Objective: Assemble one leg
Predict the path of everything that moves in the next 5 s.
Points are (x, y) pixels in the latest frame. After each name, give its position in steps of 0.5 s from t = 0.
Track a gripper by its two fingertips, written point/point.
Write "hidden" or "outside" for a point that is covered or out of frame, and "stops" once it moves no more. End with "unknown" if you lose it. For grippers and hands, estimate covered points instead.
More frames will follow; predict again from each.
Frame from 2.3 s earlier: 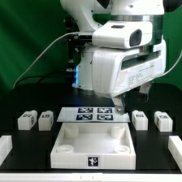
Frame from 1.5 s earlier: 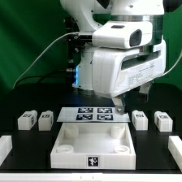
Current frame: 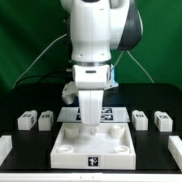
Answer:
white square tabletop: (94, 146) (94, 148) (94, 149) (95, 150) (124, 154) (136, 157) (140, 158) stops
gripper: (92, 130)/(92, 119) (92, 136)/(92, 126) (92, 132)/(92, 130) (92, 132)/(92, 130) (116, 136)/(116, 134) (129, 141)/(129, 139) (129, 142)/(129, 138) (130, 148)/(127, 134) (129, 148)/(127, 133) (128, 132)/(130, 120) (136, 122)/(154, 113)

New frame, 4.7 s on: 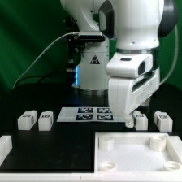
white table leg with tags: (163, 121) (163, 121) (163, 121) (163, 121) (163, 121) (163, 121) (163, 121) (164, 121) (164, 121) (164, 121) (166, 98)
gripper: (131, 126)/(141, 115) (136, 121)/(158, 113) (151, 115)/(178, 112) (154, 110)/(180, 108) (153, 112)/(178, 110) (155, 115)/(179, 114) (153, 120)/(177, 119) (153, 121)/(176, 120) (159, 121)/(170, 120) (159, 119)/(170, 118) (160, 98)/(172, 96)

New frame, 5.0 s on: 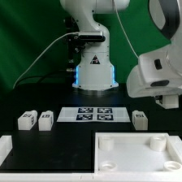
white table leg with tags: (166, 98) (168, 91) (171, 84) (171, 86) (164, 119) (174, 130) (176, 134) (174, 143) (174, 146) (174, 148) (174, 149)
gripper: (160, 98)/(172, 96) (158, 90)/(170, 88) (158, 78)/(172, 75) (164, 78)/(180, 76) (155, 119)/(171, 117) (168, 128)/outside (169, 130)/outside (167, 140)/(180, 137) (165, 146)/(180, 143) (162, 148)/outside (156, 149)/outside

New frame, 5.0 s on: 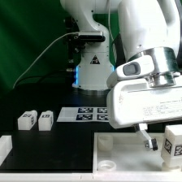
gripper: (156, 149)/outside (158, 141)/outside (162, 133)/outside (159, 134)/outside (158, 135)/outside (157, 145)/outside (167, 143)/outside (166, 142)/outside (169, 139)/outside (178, 137)/outside (171, 133)/outside

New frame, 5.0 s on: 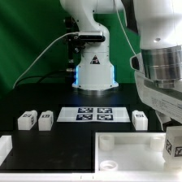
gripper: (171, 133)/outside (169, 133)/outside (163, 140)/outside (171, 139)/outside (171, 139)/outside (166, 139)/(177, 143) (162, 137)/outside (160, 139)/outside (166, 147)/outside (168, 145)/outside (159, 141)/(174, 144)

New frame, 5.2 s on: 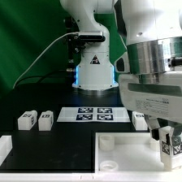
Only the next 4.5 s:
gripper: (161, 140)/(172, 144) (165, 137)/(177, 144) (157, 132)/outside (158, 142)/outside (167, 140)/outside (169, 139)/(180, 144) (174, 139)/(180, 146) (163, 139)/outside (161, 143)/outside (168, 143)/outside

